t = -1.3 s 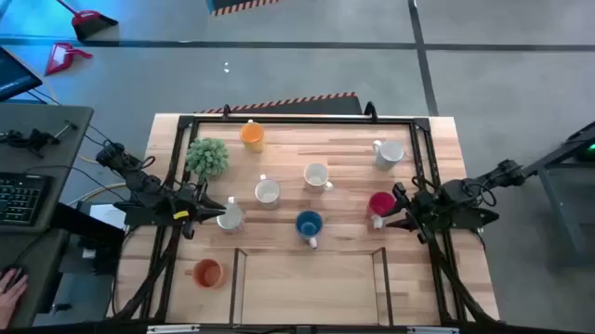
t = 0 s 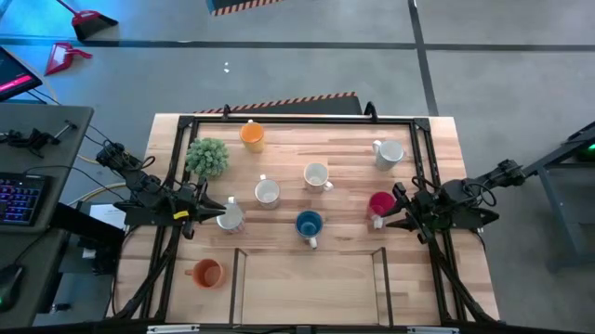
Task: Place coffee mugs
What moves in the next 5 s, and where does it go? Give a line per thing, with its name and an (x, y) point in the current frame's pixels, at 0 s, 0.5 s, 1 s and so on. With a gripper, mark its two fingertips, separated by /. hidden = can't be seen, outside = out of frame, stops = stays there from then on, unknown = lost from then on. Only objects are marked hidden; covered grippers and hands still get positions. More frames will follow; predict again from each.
robot's left gripper: (226, 210)/(225, 213) (226, 210)/(225, 213) (225, 210)/(225, 212) (226, 204)/(226, 207) (225, 200)/(225, 203) (224, 198)/(223, 201) (224, 192)/(224, 194) (224, 191)/(224, 194) stops

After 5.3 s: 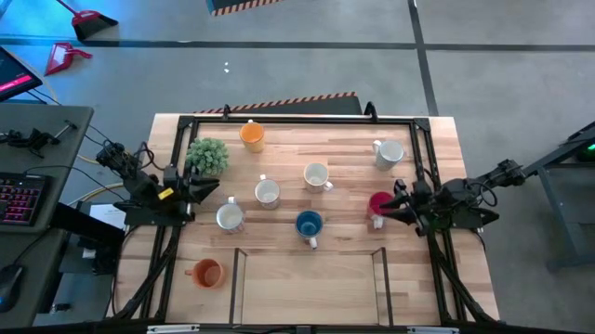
robot's left gripper: (219, 182)/(219, 184) (218, 177)/(219, 181) (216, 173)/(216, 184) (215, 164)/(217, 176) (242, 175)/(246, 186) (264, 162)/(269, 173) (265, 162)/(269, 172) (262, 169)/(266, 179) (261, 183)/(264, 193) (260, 181)/(264, 191) (260, 179)/(265, 188)
robot's right gripper: (383, 213)/(380, 206) (383, 190)/(381, 185) (383, 181)/(384, 173) (383, 179)/(384, 172) (383, 178)/(385, 171) (383, 180)/(384, 173) (382, 181)/(383, 174) (380, 183)/(381, 176) (379, 186)/(380, 179) stops

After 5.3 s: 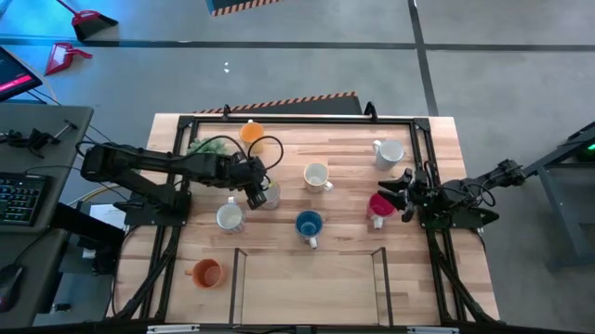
white mug: (268, 192) (268, 192) (269, 192) (271, 192) (271, 192) (271, 192) (270, 192) (270, 194) (270, 195) (270, 188) (271, 218)
robot's left gripper: (258, 177)/(263, 186) (259, 180)/(264, 189) (263, 181)/(268, 189) (268, 174)/(273, 183) (261, 176)/(266, 185) (261, 178)/(266, 187) (262, 180)/(267, 189) (266, 181)/(270, 190) (269, 184)/(269, 185) (269, 181)/(269, 181) (271, 209)/(271, 210)

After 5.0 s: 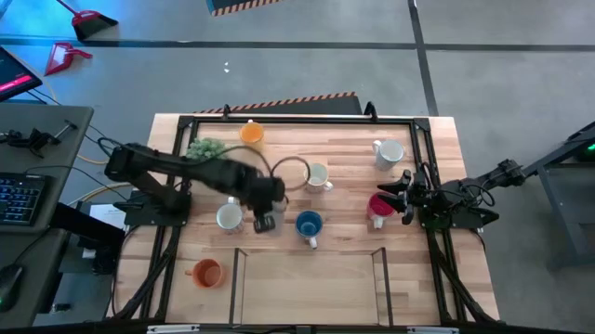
white mug: (271, 218) (267, 250) (262, 261) (260, 265) stops
robot's left gripper: (271, 209)/(271, 210) (266, 239)/(266, 239) (263, 252)/(263, 252) (259, 254)/(259, 255) (260, 256)/(260, 256) (260, 254)/(260, 258) (258, 253)/(260, 263) (262, 252)/(263, 264) (280, 231)/(281, 243) (304, 196)/(307, 206) (267, 159)/(270, 170)
robot's right gripper: (377, 195)/(377, 187) (377, 195)/(377, 187) (377, 195)/(377, 187) (377, 195)/(377, 187) (377, 195)/(377, 187) (377, 195)/(377, 187) (377, 195)/(377, 187) (377, 195)/(377, 187) (377, 195)/(377, 187) (378, 192)/(378, 185) (386, 183)/(386, 174)

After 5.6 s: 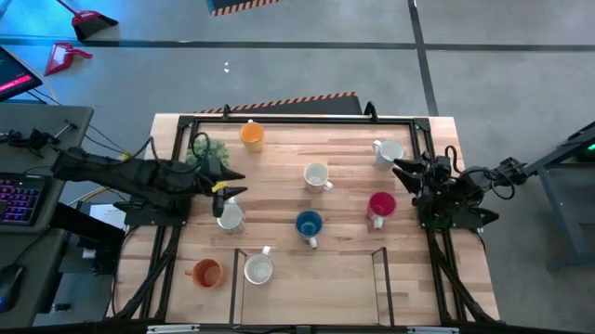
robot's left gripper: (246, 177)/(248, 188) (262, 174)/(264, 184) (267, 174)/(269, 183) (278, 164)/(281, 174) (294, 156)/(297, 166) (267, 154)/(269, 165) (251, 168)/(253, 178) (246, 173)/(246, 183) stops
robot's right gripper: (393, 168)/(394, 161) (385, 171)/(387, 162) (374, 177)/(377, 167) (374, 177)/(377, 168) (373, 178)/(376, 170) (349, 174)/(354, 165) (320, 181)/(324, 171) (312, 189)/(316, 179) stops

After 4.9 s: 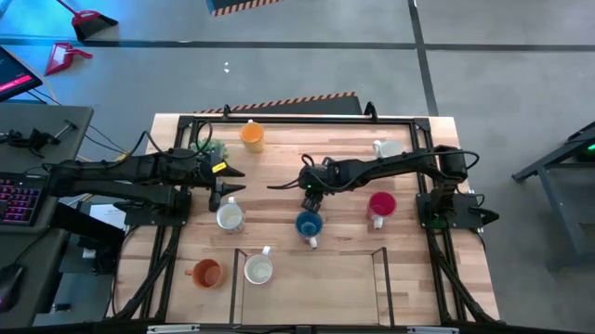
robot's right gripper: (307, 191)/(312, 182) (310, 181)/(310, 181) (306, 164)/(306, 164) (317, 212)/(317, 212) (334, 259)/(334, 259) (337, 273)/(337, 273) (346, 274)/(346, 274) (343, 274)/(343, 274) (330, 275)/(330, 275) stops

